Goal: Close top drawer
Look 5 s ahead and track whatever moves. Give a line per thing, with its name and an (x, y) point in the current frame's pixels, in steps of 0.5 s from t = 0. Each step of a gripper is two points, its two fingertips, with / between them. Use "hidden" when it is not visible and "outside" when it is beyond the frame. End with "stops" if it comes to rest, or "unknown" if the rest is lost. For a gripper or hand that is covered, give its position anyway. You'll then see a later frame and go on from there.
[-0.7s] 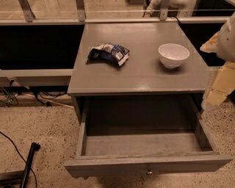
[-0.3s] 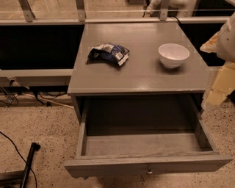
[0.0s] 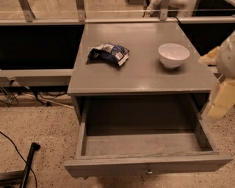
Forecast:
gray wooden top drawer: (145, 135) (145, 135) (145, 135) (145, 135) (145, 135) (145, 135) (145, 135) (145, 135) (145, 132) (144, 127) (142, 119)
robot gripper with yellow fingers: (199, 61)/(205, 121) (196, 99)/(209, 161) (197, 138)/(206, 181) (199, 165)/(202, 185) (202, 171)/(203, 175) (192, 174)/(193, 178) (181, 178)/(181, 181) (176, 176)/(177, 179) (173, 170)/(173, 173) (170, 161)/(171, 164) (167, 147)/(167, 149)

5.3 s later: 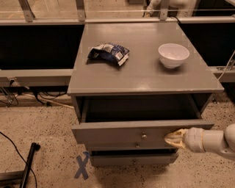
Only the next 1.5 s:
gray wooden top drawer: (141, 113) (140, 107) (140, 105) (140, 105)
robot gripper with yellow fingers: (164, 137)/(165, 140) (163, 127)/(164, 129) (164, 124)/(165, 126) (168, 128)/(168, 131)

